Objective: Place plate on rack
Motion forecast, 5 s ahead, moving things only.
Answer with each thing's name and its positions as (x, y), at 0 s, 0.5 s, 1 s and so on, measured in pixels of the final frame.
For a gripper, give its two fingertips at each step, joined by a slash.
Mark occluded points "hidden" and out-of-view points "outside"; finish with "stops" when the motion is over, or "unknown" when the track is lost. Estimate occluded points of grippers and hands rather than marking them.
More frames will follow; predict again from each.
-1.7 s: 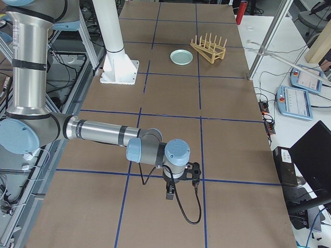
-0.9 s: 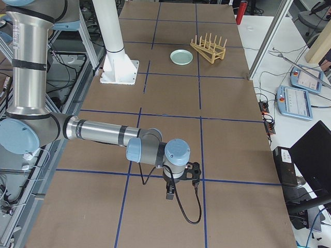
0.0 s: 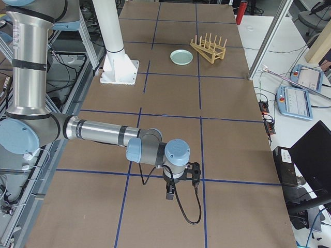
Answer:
pale green plate: (182, 57) (182, 57) (182, 57) (182, 57) (182, 57) (182, 57) (182, 57) (182, 56) (185, 52) (194, 38) (207, 28)
right gripper: outside outside (186, 23)/(186, 20) (182, 48)/(182, 45) (182, 57)/(182, 54) (183, 63)/(184, 60) (184, 65)/(184, 62) (184, 64)/(184, 62) (187, 58)/(187, 56) (197, 39)/(197, 37) (210, 23)/(210, 22)

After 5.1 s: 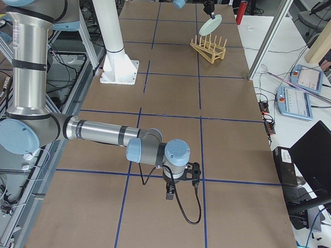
pale green plate: (210, 25) (217, 24) (222, 24) (223, 26) (221, 30) (219, 35) (217, 40) stops
right gripper: (213, 19)/(214, 18) (219, 17)/(220, 16) (223, 16)/(224, 15) (223, 18)/(224, 16) (221, 22)/(223, 21) (220, 27)/(221, 26) (218, 33)/(219, 31) (218, 32)/(221, 28) (215, 23)/(219, 21) (212, 14)/(216, 16) outside

